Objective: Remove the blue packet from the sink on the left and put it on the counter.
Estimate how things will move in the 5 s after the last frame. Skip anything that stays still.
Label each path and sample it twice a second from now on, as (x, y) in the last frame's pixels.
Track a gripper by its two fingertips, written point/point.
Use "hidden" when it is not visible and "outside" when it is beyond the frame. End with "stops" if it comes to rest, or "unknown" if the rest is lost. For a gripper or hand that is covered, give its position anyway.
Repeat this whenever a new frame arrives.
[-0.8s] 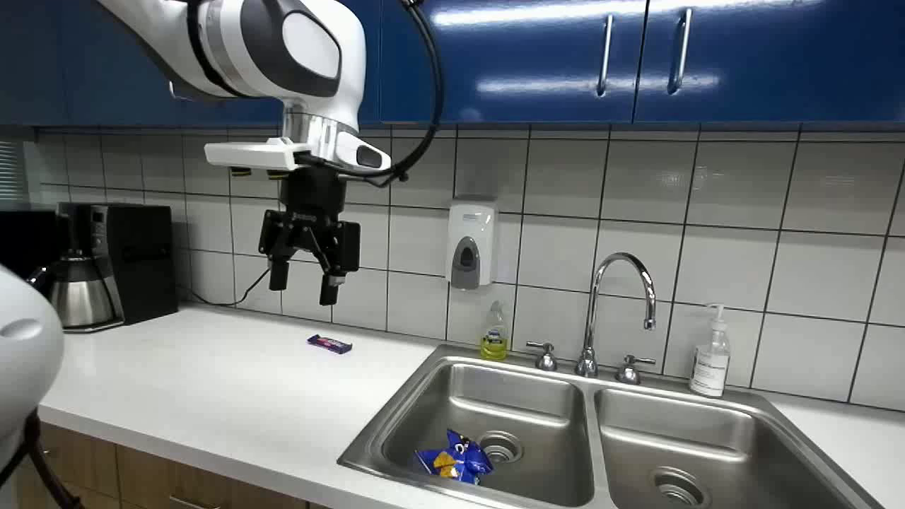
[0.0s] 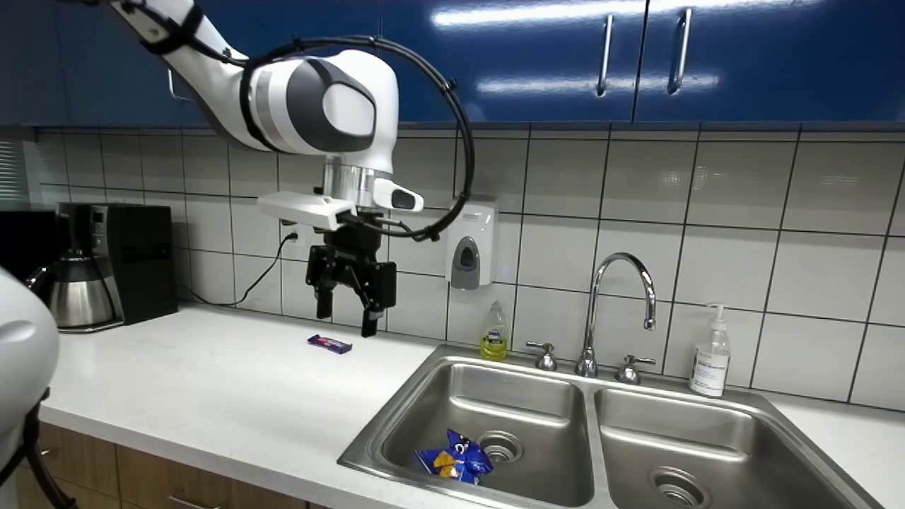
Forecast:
blue snack packet: (457, 461) (457, 461) (457, 461) (457, 461) (457, 461) (457, 461) (458, 462) (461, 463) (462, 462) (462, 458) (460, 426)
gripper: (370, 335)/(325, 319) (420, 385)/(382, 364) (455, 406)/(422, 385) (473, 432)/(440, 412) (479, 453)/(447, 434) (483, 466)/(451, 446) (485, 471)/(453, 451) (476, 466)/(460, 457) (469, 457)/(468, 457) (469, 453)/(468, 453) (467, 418)/(467, 418)

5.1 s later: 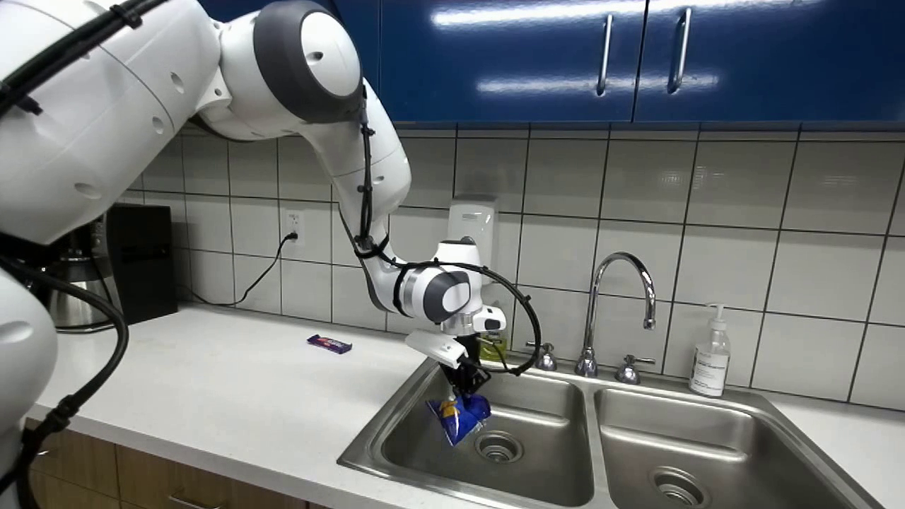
blue snack packet: (460, 416) (441, 371) (394, 356) (327, 380) (298, 405) (293, 414) stops
gripper: (466, 406)/(466, 406) (450, 361)/(449, 361) (402, 347)/(402, 347) (336, 370)/(335, 370) (304, 394)/(304, 394) (305, 403)/(299, 403) (319, 386)/(289, 385) (325, 357)/(284, 356) (308, 348)/(269, 341) (296, 344)/(256, 336) (295, 344)/(255, 336)

